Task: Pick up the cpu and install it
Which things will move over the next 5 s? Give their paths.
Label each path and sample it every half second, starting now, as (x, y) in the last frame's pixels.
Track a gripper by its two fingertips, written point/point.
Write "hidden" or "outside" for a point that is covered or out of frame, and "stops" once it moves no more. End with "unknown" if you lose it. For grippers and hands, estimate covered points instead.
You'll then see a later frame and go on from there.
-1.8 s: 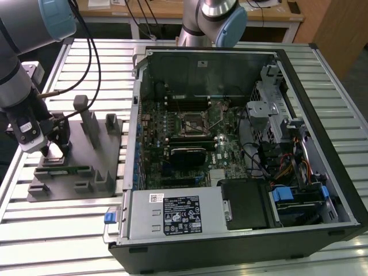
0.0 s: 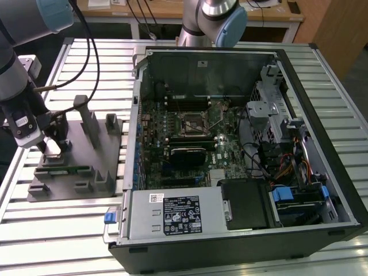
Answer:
square silver CPU: (53, 147) (51, 145) (49, 142) (47, 138) (45, 134) (43, 131) (39, 122) (36, 117) (33, 112) (30, 107) (28, 102)
gripper: (34, 162)/(15, 164) (32, 160)/(13, 162) (31, 158)/(11, 159) (28, 154)/(9, 156) (26, 151)/(6, 152) (22, 144)/(2, 146) (19, 140)/outside (17, 135)/outside (14, 130)/outside (11, 126)/outside (9, 121)/outside

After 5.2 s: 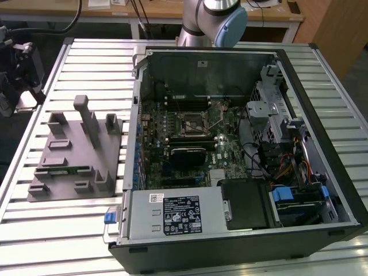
square silver CPU: (27, 101) (23, 93) (20, 87) (17, 83) (15, 78) (12, 74) (13, 73) (18, 73) (24, 73) (31, 73) (37, 73)
gripper: (8, 119)/outside (4, 113)/outside (1, 107)/outside outside outside outside outside (1, 96)/outside (8, 96)/outside (15, 97)/outside (22, 97)/outside

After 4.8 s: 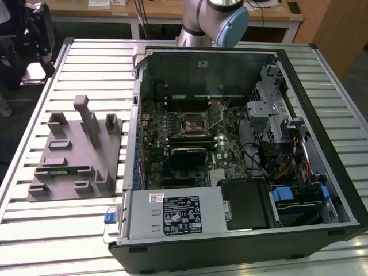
square silver CPU: (35, 73) (40, 73) (45, 73) (50, 73) (55, 73) (59, 73) (66, 73) (75, 73) (84, 73) (94, 72) (104, 72)
gripper: (19, 97)/outside (27, 97)/(2, 99) (34, 97)/(9, 98) (37, 96)/(12, 98) (38, 96)/(13, 98) (44, 96)/(19, 98) (53, 96)/(28, 98) (63, 96)/(38, 97) (73, 96)/(49, 97) (84, 95)/(59, 97) (95, 95)/(70, 97)

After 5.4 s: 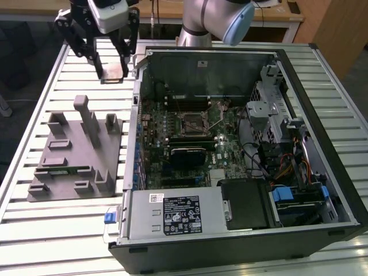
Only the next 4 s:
square silver CPU: (112, 72) (123, 72) (133, 72) (144, 72) (154, 72) (164, 72) (173, 72) (180, 72) (187, 72)
gripper: (104, 95)/(79, 96) (115, 94)/(91, 96) (128, 94)/(103, 96) (140, 94)/(116, 95) (151, 94)/(127, 95) (161, 93)/(138, 95) (171, 93)/(147, 95) (180, 93)/(156, 94) (187, 93)/(163, 94)

